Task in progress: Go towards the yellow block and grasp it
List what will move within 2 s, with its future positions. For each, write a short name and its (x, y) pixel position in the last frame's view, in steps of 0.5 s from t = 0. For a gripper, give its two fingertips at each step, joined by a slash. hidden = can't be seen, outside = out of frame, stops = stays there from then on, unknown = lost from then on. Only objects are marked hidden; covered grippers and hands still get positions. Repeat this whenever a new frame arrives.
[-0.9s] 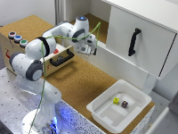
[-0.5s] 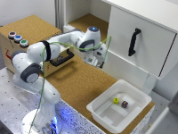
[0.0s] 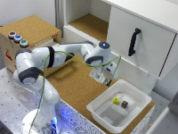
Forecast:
gripper: (109, 78)/(100, 73) (116, 91)/(108, 85) (117, 96)/(111, 88) (118, 100)/(115, 91) (117, 100)/(117, 91)

